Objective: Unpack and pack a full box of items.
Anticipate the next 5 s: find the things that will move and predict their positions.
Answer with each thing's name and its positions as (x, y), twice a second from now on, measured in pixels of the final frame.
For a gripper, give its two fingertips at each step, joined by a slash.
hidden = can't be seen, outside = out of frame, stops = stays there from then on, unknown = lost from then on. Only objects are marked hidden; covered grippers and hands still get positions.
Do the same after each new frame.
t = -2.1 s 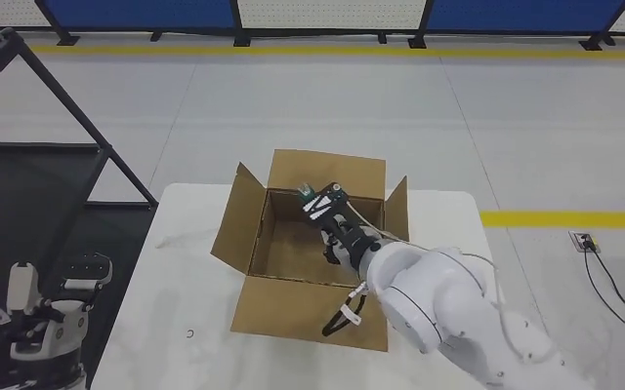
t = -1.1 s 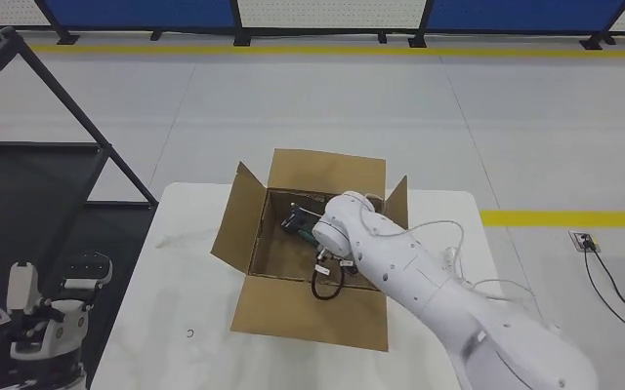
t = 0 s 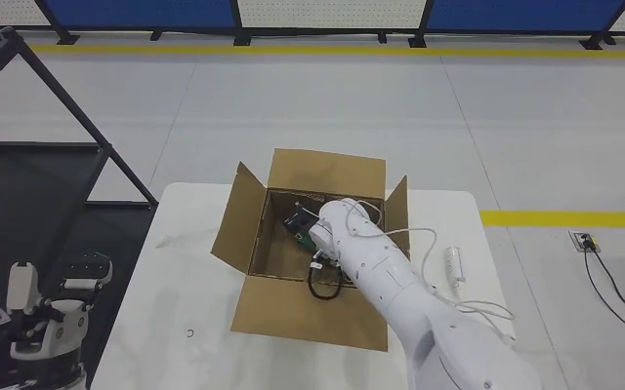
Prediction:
robot's right gripper: (319, 258)/(333, 244) (308, 244)/(325, 229) (296, 223)/(313, 207) (291, 211)/(306, 196) (286, 218)/(315, 189) (281, 213)/(307, 171) (284, 234)/(317, 175) (395, 201)/(463, 172) (447, 247)/(507, 246) (436, 266)/(482, 267) (447, 265)/(460, 265)

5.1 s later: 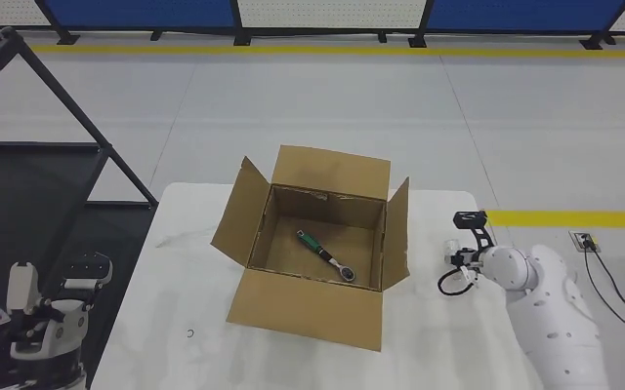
white glue tube: (455, 263) (428, 182) (332, 208) (326, 238) (332, 244) (330, 243) stops
robot's left gripper: (94, 255)/(17, 268) (94, 255)/(17, 268) (94, 255)/(17, 268) (94, 255)/(17, 268) (94, 255)/(17, 268) (94, 255)/(17, 268) (101, 255)/(55, 266) (163, 260)/(190, 276) (165, 260)/(194, 275) (181, 235)/(233, 245) (220, 229)/(222, 229)
robot's right gripper: (448, 258)/(460, 258) (417, 180)/(433, 173) (315, 205)/(325, 193) (321, 238)/(329, 229) (325, 243)/(334, 235) (319, 243)/(336, 226) (292, 235)/(313, 206) (287, 219)/(315, 183) (295, 236)/(336, 184) (329, 226)/(378, 174) (364, 224)/(417, 180)

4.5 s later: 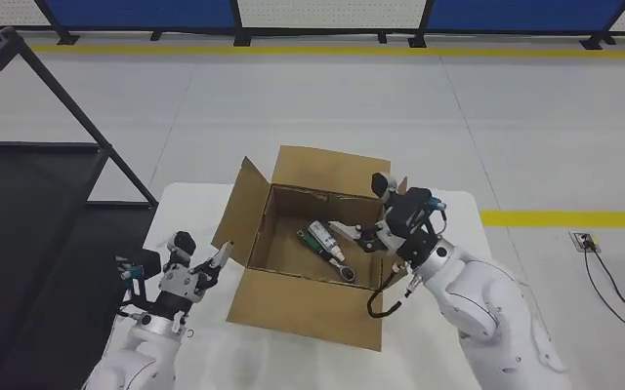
green-handled ratchet wrench: (326, 255) (326, 255) (320, 260) stops
white glue tube: (326, 241) (326, 241) (319, 245) stops
robot's left gripper: (181, 235)/(233, 245) (220, 229)/(222, 229) (216, 242)/(217, 242) (202, 247)/(230, 253) (136, 242)/(202, 243) (137, 253)/(195, 245) (196, 249)/(254, 254) (245, 243)/(297, 253) (271, 250)/(314, 257) (276, 254)/(314, 253) (277, 256)/(313, 251)
robot's right gripper: (329, 226)/(378, 174) (364, 224)/(417, 180) (382, 203)/(424, 173) (387, 207)/(424, 180) (377, 215)/(392, 203) (349, 223)/(361, 205) (337, 222)/(350, 210) (333, 226)/(347, 217) (338, 225)/(352, 218) (334, 238)/(347, 223) (333, 244)/(347, 228)

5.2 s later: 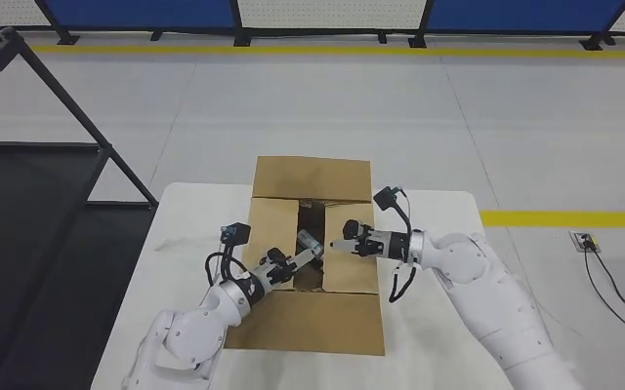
robot's left gripper: (277, 257)/(313, 252) (278, 258)/(314, 251) (263, 238)/(291, 236) (195, 253)/(193, 270) (197, 255)/(189, 270) (210, 314)/(199, 315) (213, 326)/(202, 329) (218, 310)/(211, 308) (215, 312)/(211, 305) (217, 324)/(213, 317) (230, 341)/(222, 339)
robot's right gripper: (332, 245)/(347, 230) (333, 245)/(347, 229) (346, 220)/(356, 205) (403, 170)/(398, 174) (401, 167)/(396, 175) (383, 157)/(383, 182) (378, 157)/(380, 182) (382, 151)/(385, 173) (373, 156)/(382, 180) (363, 162)/(367, 186) (371, 159)/(369, 180)

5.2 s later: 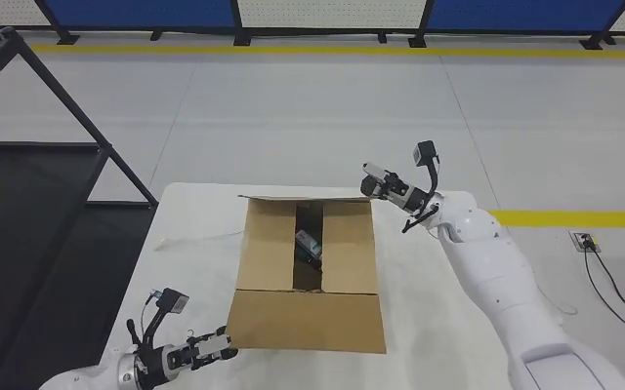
cardboard box: (307, 273) (307, 254) stops
clear tape strip: (198, 240) (198, 240) (198, 240) (198, 240) (198, 240) (198, 240) (198, 240) (198, 240) (198, 240) (196, 237) (187, 226)
robot's left gripper: (237, 337)/(226, 340) (246, 308)/(232, 313) (251, 268)/(247, 260) (254, 245)/(267, 231) (259, 239)/(276, 223) (206, 234)/(193, 212) (194, 264)/(184, 244) (198, 267)/(192, 241) (216, 260)/(210, 226) (227, 244)/(219, 209) (216, 227)/(196, 195)
robot's right gripper: (366, 165)/(365, 182) (363, 180)/(359, 194) (363, 184)/(359, 203) (366, 185)/(355, 217) (357, 198)/(352, 232) (354, 206)/(349, 237) (346, 206)/(346, 234) (354, 205)/(351, 235) (360, 218)/(359, 247) (354, 222)/(355, 251) (359, 211)/(356, 243)

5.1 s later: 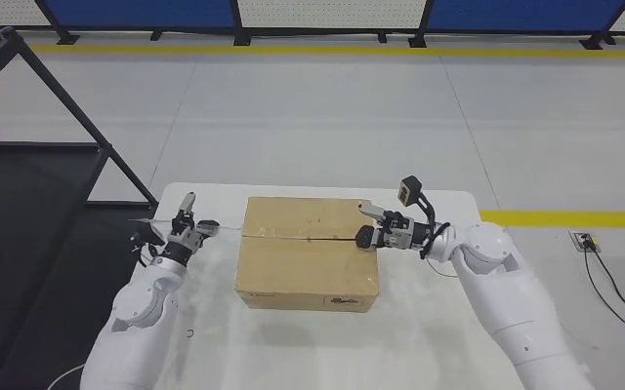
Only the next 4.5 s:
clear tape strip: (186, 223) (170, 215) (162, 207) (163, 204) (190, 195) (238, 200) (260, 218) (282, 236) (297, 247) (299, 249)
robot's left gripper: (212, 224)/(190, 192) (203, 216)/(170, 187) (200, 207)/(161, 180) (190, 200)/(146, 176) (211, 195)/(174, 168) (250, 195)/(229, 166) (288, 196)/(279, 166) (313, 199)/(313, 169) (312, 199)/(310, 171) (226, 208)/(200, 200)

